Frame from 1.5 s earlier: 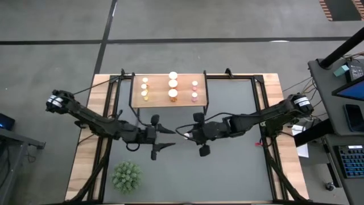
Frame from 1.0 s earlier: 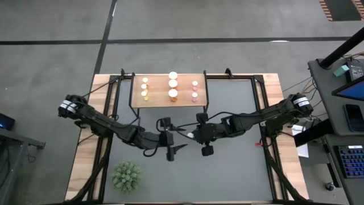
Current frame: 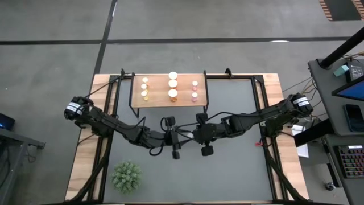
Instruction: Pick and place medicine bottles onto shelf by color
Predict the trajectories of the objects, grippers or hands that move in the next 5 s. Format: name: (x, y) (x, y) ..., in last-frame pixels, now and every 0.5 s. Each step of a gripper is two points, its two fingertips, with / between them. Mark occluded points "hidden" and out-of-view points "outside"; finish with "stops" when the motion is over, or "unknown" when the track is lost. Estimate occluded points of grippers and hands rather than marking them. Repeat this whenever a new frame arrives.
white-capped pink medicine bottle: (190, 137) (178, 124) (167, 111) (158, 100) stops
robot's left gripper: (191, 132)/(191, 138) (191, 133)/(192, 137) (171, 110)/(173, 114) (157, 95)/(160, 97) (157, 94)/(160, 96) (156, 93)/(159, 96) (154, 93)/(159, 97) (153, 91)/(158, 94) (164, 106)/(167, 112) (150, 151)/(150, 155) (146, 134)/(146, 134)
robot's right gripper: (191, 138)/(190, 134) (190, 138)/(190, 134) (197, 130)/(197, 120) (203, 126)/(204, 116) (202, 126)/(203, 117) (202, 127)/(203, 117) (202, 127)/(203, 117) (203, 127)/(204, 118) (208, 142)/(208, 132) (206, 153)/(205, 144) (213, 137)/(212, 129)

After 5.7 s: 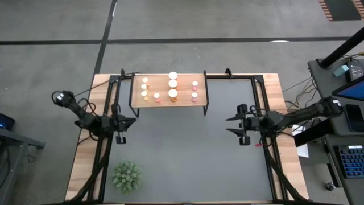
robot's right gripper: (226, 128)/(225, 120) (229, 126)/(229, 119) (234, 123)/(233, 115) (232, 123)/(232, 116) (230, 120)/(231, 114) stops

